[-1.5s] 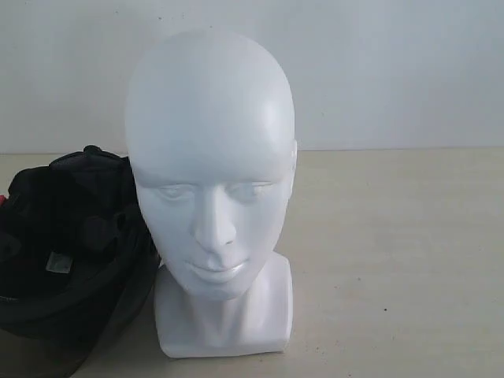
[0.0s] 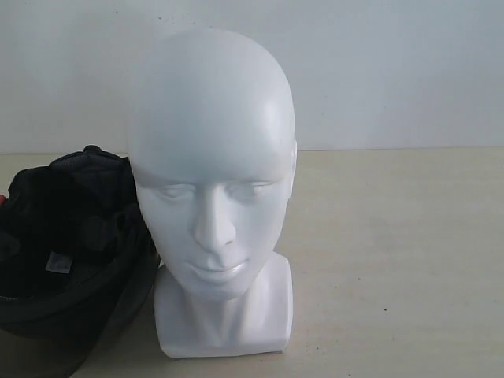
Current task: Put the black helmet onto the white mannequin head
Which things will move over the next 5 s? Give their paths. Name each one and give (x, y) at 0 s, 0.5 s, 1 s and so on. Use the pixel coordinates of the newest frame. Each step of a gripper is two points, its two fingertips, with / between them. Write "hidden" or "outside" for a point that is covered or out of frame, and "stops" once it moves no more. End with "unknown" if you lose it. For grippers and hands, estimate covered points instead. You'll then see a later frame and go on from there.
black helmet with visor: (60, 254) (58, 254) (57, 254) (58, 253) (60, 252) (66, 243) (69, 235) stops
left gripper: outside outside (35, 293)/(20, 331) (31, 297)/(16, 335) (25, 302)/(10, 341) (16, 291)/(0, 331) outside (12, 256)/(0, 283) (64, 252)/(39, 282) (97, 253)/(72, 290) (106, 256)/(85, 295)

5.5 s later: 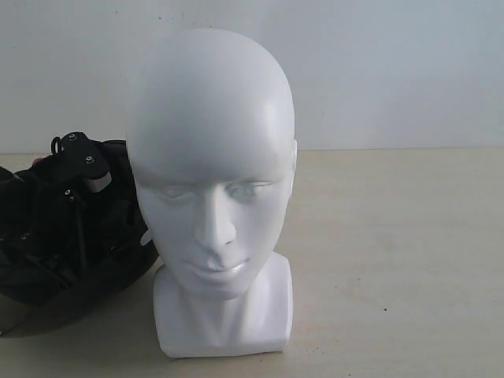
black helmet with visor: (69, 235) (69, 235) (69, 228) (48, 222) (10, 216) (0, 146) (0, 0) hidden hidden hidden hidden
left gripper: (106, 256)/(87, 298) (109, 260)/(91, 298) (110, 256)/(94, 295) (99, 245)/(88, 283) (62, 211)/(58, 242) (20, 106)/(31, 134) outside outside outside outside outside

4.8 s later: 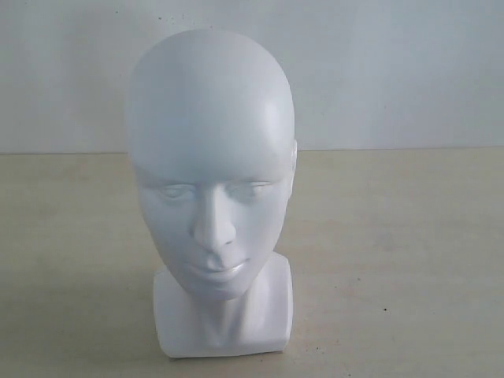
black helmet with visor: hidden hidden hidden hidden hidden hidden hidden hidden (209, 0) (213, 0) (219, 0)

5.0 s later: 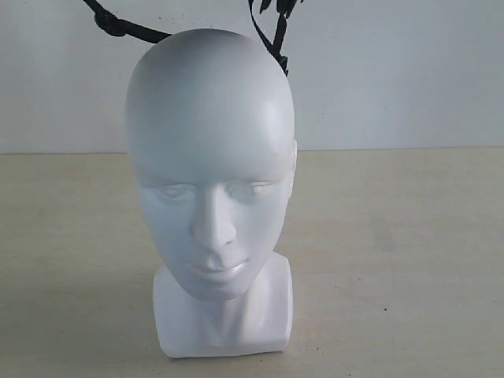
black helmet with visor: (219, 0) (228, 0) (229, 0) (219, 0) (210, 0) (201, 0) (196, 0) (193, 1) (189, 6) (192, 25) (196, 45)
left gripper: outside (126, 0)/(138, 0) (117, 0)/(132, 0) (95, 0)/(111, 0) (84, 0)/(99, 0) (75, 0)/(91, 0) (69, 0)/(85, 8) (65, 0)/(83, 20) (59, 0)/(80, 32) (60, 0)/(84, 48) (65, 0)/(90, 65)

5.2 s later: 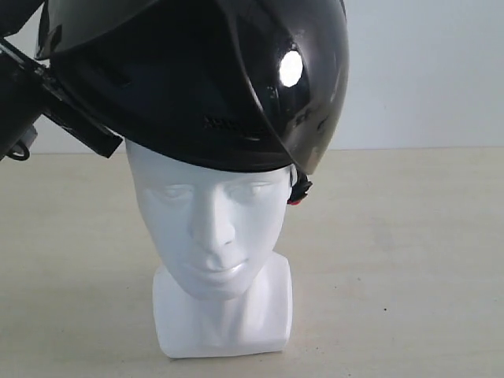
black helmet with visor: (197, 52) (198, 77) (203, 110) (205, 118) (206, 119) (206, 113) (197, 104) (197, 102) (193, 99) (195, 99) (199, 97)
left gripper: (67, 0)/(91, 71) (73, 10)/(89, 94) (81, 44)/(82, 126) (84, 53)/(80, 132) (85, 58)/(82, 135) (96, 79)/(91, 161) (87, 126)/(96, 185) (81, 83)/(88, 148) (72, 57)/(68, 129) (59, 38)/(64, 104) (36, 9)/(61, 68)

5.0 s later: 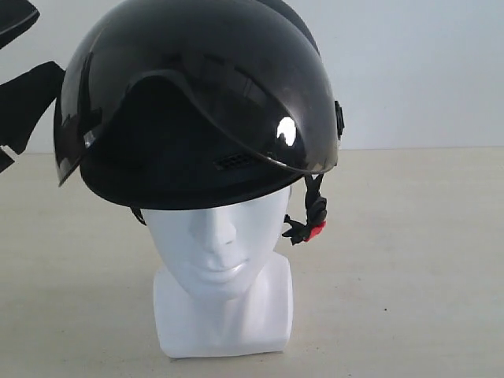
left gripper: (36, 9)/(61, 68) outside outside (20, 0)/(26, 14) outside outside outside outside (98, 0)/(99, 6) (114, 2)/(115, 19) (112, 9)/(114, 30)

